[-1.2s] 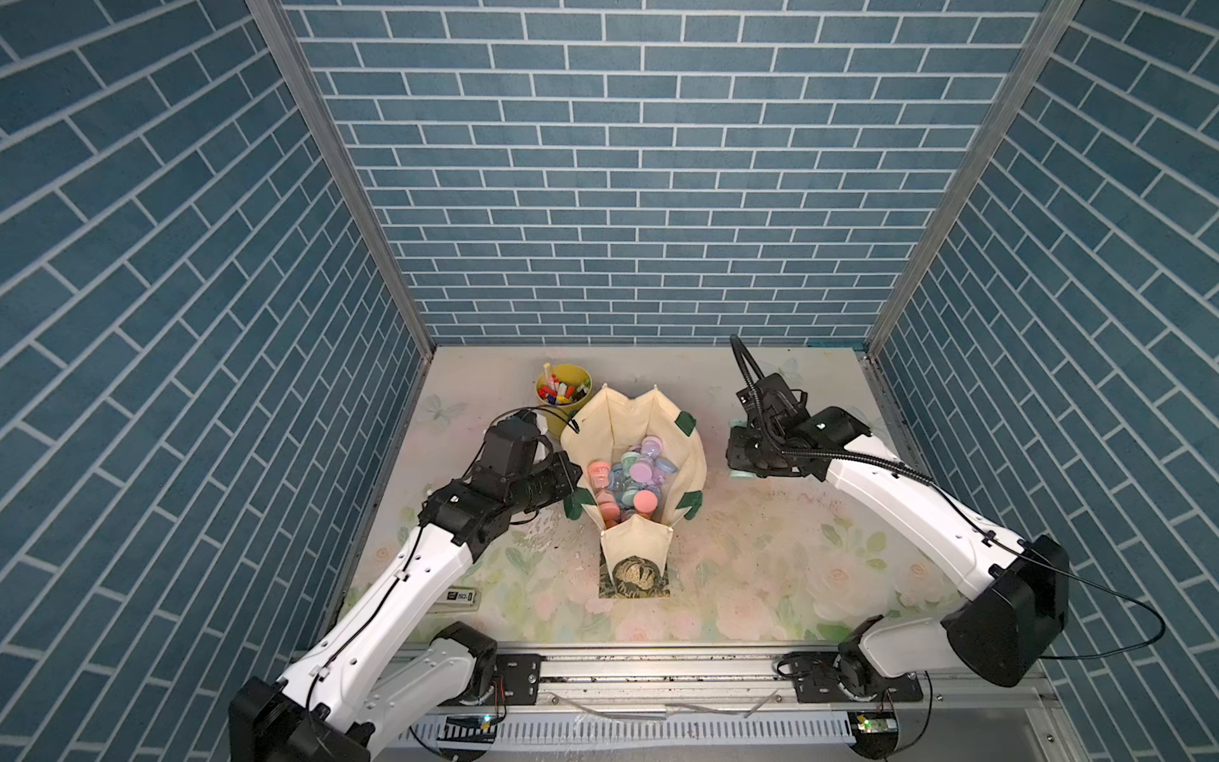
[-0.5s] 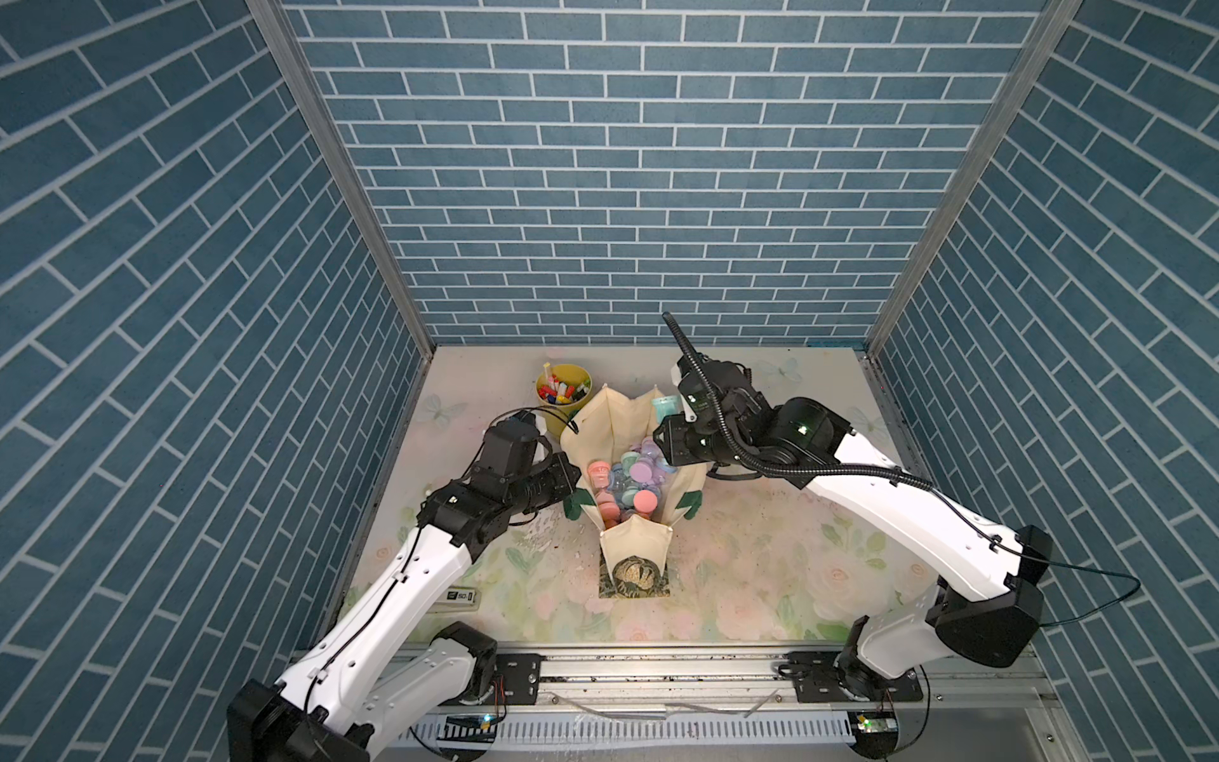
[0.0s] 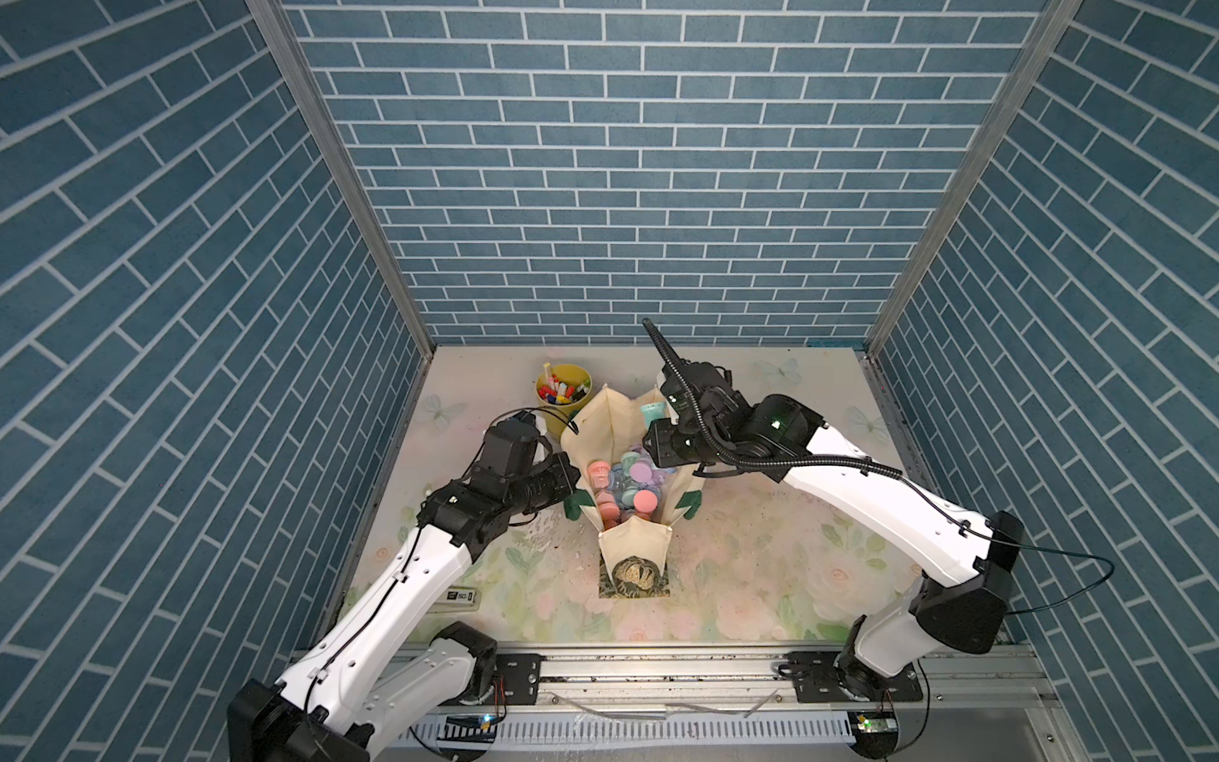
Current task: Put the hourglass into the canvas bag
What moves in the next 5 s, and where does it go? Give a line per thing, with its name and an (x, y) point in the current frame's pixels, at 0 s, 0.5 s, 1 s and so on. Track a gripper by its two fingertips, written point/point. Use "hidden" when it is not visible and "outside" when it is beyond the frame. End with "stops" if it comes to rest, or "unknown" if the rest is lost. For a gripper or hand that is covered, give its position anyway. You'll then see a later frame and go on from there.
teal hourglass: (657, 431) (642, 450) (637, 451) (632, 456) (627, 470) (627, 487) stops
left gripper: (577, 469)/(577, 480) (577, 469)/(577, 480) (577, 467)/(577, 479) (577, 467)/(577, 478) (577, 467)/(577, 478) (577, 467)/(577, 478) (577, 467)/(577, 478) (556, 450)/(571, 461) (503, 409)/(555, 416) (453, 484)/(522, 478) (436, 455)/(504, 441)
right gripper: (648, 440)/(672, 434) (632, 455)/(655, 450) (629, 456)/(652, 451) (623, 461)/(647, 456) (617, 474)/(641, 469) (615, 487)/(640, 483) (610, 488)/(665, 486) (666, 473)/(734, 472) (788, 474)/(878, 481) (846, 465)/(912, 493) (826, 463)/(893, 481)

